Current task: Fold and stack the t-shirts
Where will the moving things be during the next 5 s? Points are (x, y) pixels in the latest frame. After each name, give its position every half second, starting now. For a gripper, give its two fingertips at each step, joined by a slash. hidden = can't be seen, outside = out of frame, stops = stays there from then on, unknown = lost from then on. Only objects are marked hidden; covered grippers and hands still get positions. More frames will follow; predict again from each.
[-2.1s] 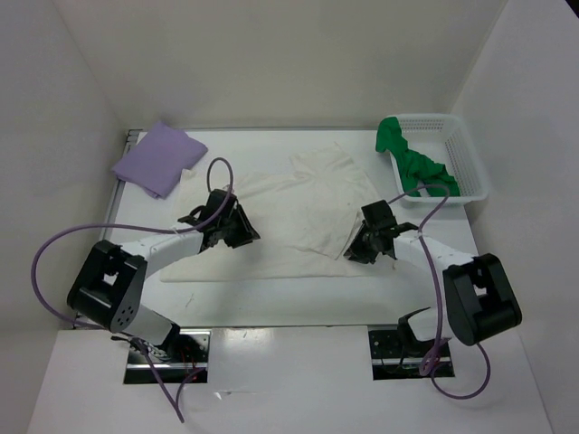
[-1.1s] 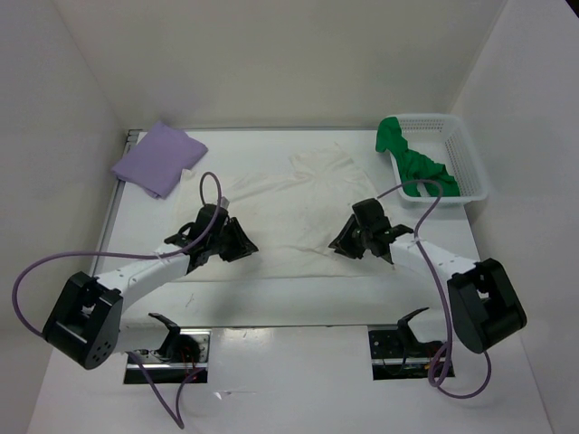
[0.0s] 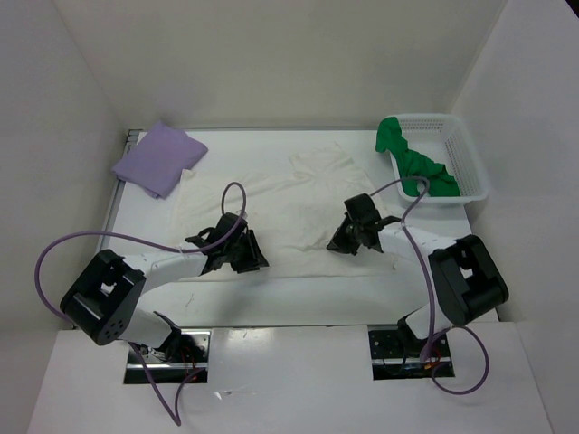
white t-shirt: (284, 223) (284, 223) (284, 224) (284, 226) (284, 234) stops
robot's left gripper: (259, 267)/(268, 264) (260, 259)/(268, 256) (266, 259)/(274, 256) (267, 277)/(275, 275) (261, 287)/(271, 284) (203, 188)/(207, 185) (182, 178)/(189, 174) (179, 180)/(189, 176) (179, 183)/(190, 178) (180, 184)/(185, 182) (186, 184)/(186, 184)
robot's right gripper: (328, 247)/(328, 247) (305, 207)/(308, 209) (328, 249)/(328, 249) (331, 272)/(331, 272) (337, 284)/(337, 284) (312, 226)/(312, 226) (312, 216)/(312, 216) (312, 217)/(312, 217) (321, 199)/(324, 200) (320, 201)/(323, 202) (328, 165)/(333, 167)

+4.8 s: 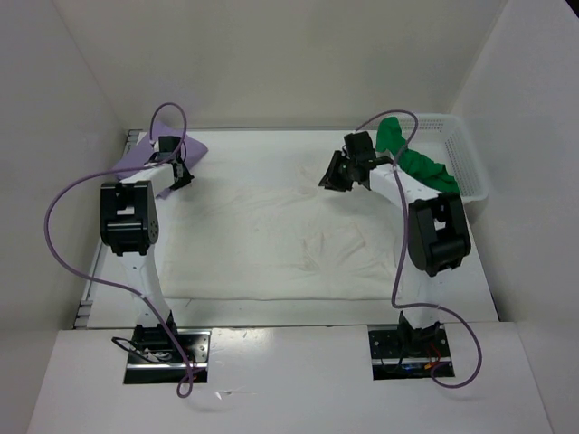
white t-shirt: (284, 238) (284, 238) (284, 238) (284, 238) (284, 238) (281, 244) (281, 253) (281, 258) stops
robot's left gripper: (183, 184)/(184, 183) (186, 182)/(186, 182) (188, 183)/(188, 183) (189, 183)/(189, 183) (188, 179)/(188, 179) (173, 195)/(173, 195) (166, 205)/(166, 205) (162, 222)/(164, 220) (167, 212)/(170, 210) (179, 228)/(183, 225) (169, 240)/(177, 232)
robot's right gripper: (321, 184)/(325, 186) (335, 145)/(344, 148) (339, 155)/(348, 157) (340, 156)/(340, 156) (346, 163)/(346, 163) (373, 196)/(373, 196) (383, 223)/(383, 223) (388, 248)/(390, 249) (366, 240)/(366, 240) (335, 234)/(345, 238) (329, 242)/(333, 243)

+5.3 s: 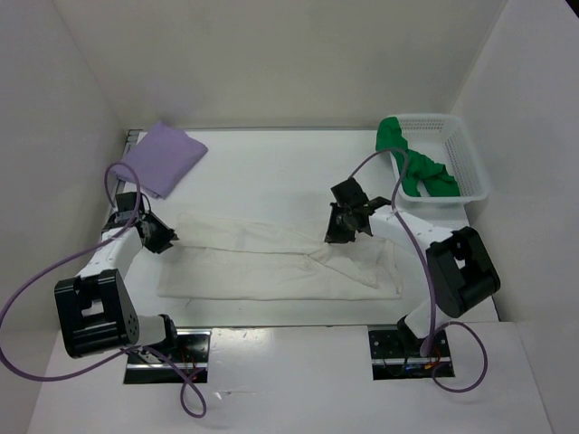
robot's left gripper: (171, 243)/(176, 238) (175, 249)/(180, 241) (179, 242)/(179, 241) (173, 232)/(173, 232) (164, 238)/(164, 238) (160, 240)/(164, 237) (179, 229)/(182, 226) (186, 228)/(189, 225) (188, 227)/(191, 224) (189, 223)/(192, 220) (223, 222)/(226, 219)
robot's right gripper: (326, 240)/(327, 241) (318, 262)/(318, 262) (315, 271)/(318, 272) (311, 269)/(320, 271) (313, 278)/(325, 281) (315, 267)/(321, 269) (319, 236)/(330, 238) (325, 245)/(330, 246) (325, 254)/(325, 254) (312, 276)/(320, 278) (323, 269)/(323, 269)

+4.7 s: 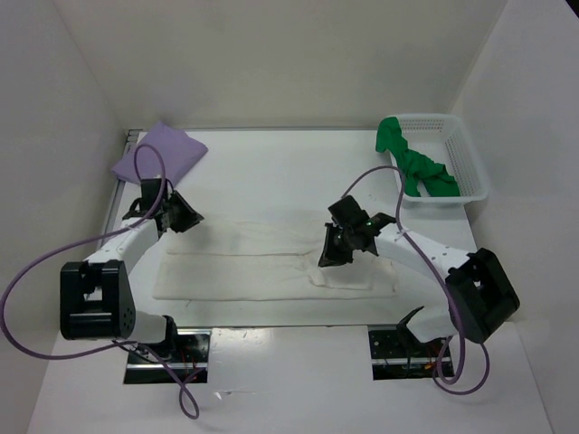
white t-shirt: (277, 259) (277, 259) (277, 259) (266, 254) (249, 225) (244, 217) (244, 217) (245, 215) (248, 210) (250, 212) (254, 217)
robot's left gripper: (199, 220)/(202, 217) (217, 222)/(220, 220) (210, 220)/(213, 218) (196, 240)/(199, 237) (195, 242)/(200, 236) (202, 216)/(206, 213) (218, 210)/(218, 210) (217, 208)/(218, 207) (217, 194)/(220, 192) (216, 200)/(221, 197) (215, 200)/(220, 198)
robot's right gripper: (320, 264)/(320, 264) (323, 271)/(325, 272) (333, 249)/(333, 249) (321, 231)/(321, 231) (285, 160)/(285, 160) (308, 139)/(309, 139) (319, 200)/(319, 200) (310, 166)/(310, 166) (314, 167)/(320, 170) (247, 273)/(261, 274) (228, 281)/(234, 283)

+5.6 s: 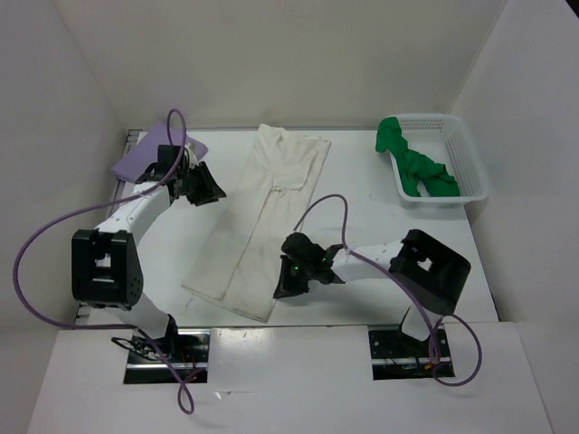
white t-shirt: (260, 223) (274, 228) (276, 227) (275, 225) (276, 225) stops
robot's left gripper: (219, 198)/(226, 195) (232, 185)/(241, 180) (255, 167)/(255, 167) (234, 168)/(244, 161) (220, 233)/(224, 231) (225, 260)/(230, 257) (217, 298)/(230, 289) (222, 309)/(230, 301) (221, 311)/(228, 302) (219, 306)/(226, 297) (222, 305)/(226, 300)
robot's right gripper: (275, 295)/(275, 295) (310, 297)/(310, 297) (317, 287)/(321, 289) (314, 284)/(323, 288) (306, 304)/(313, 306) (322, 292)/(328, 296) (320, 306)/(329, 311) (311, 312)/(321, 317) stops

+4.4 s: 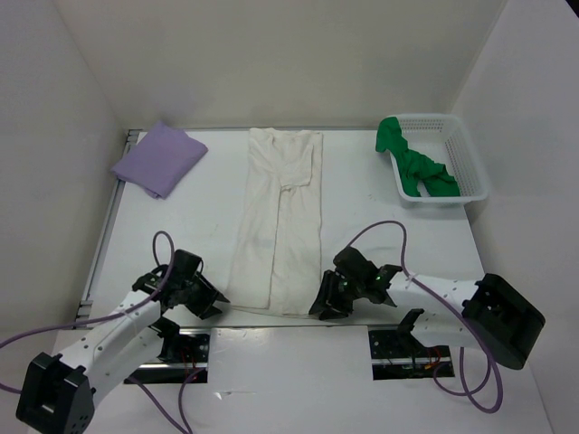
white t-shirt: (280, 224) (280, 224) (280, 224) (282, 211) (283, 197) (284, 189) (284, 188) (284, 188) (284, 188) (284, 188) (293, 210)
robot's left gripper: (220, 310)/(227, 301) (221, 307)/(226, 300) (226, 302)/(226, 302) (229, 273)/(229, 273) (235, 212)/(235, 212) (244, 186)/(244, 186) (230, 170)/(239, 162) (256, 235)/(265, 229) (239, 242)/(245, 236) (245, 241)/(246, 241) (238, 254)/(238, 254)
robot's right gripper: (310, 312)/(319, 317) (310, 313)/(318, 316) (315, 314)/(315, 314) (316, 297)/(316, 297) (327, 213)/(327, 213) (327, 195)/(327, 195) (326, 182)/(334, 186) (311, 215)/(311, 215) (321, 238)/(330, 242) (322, 241)/(323, 242) (322, 266)/(322, 266)

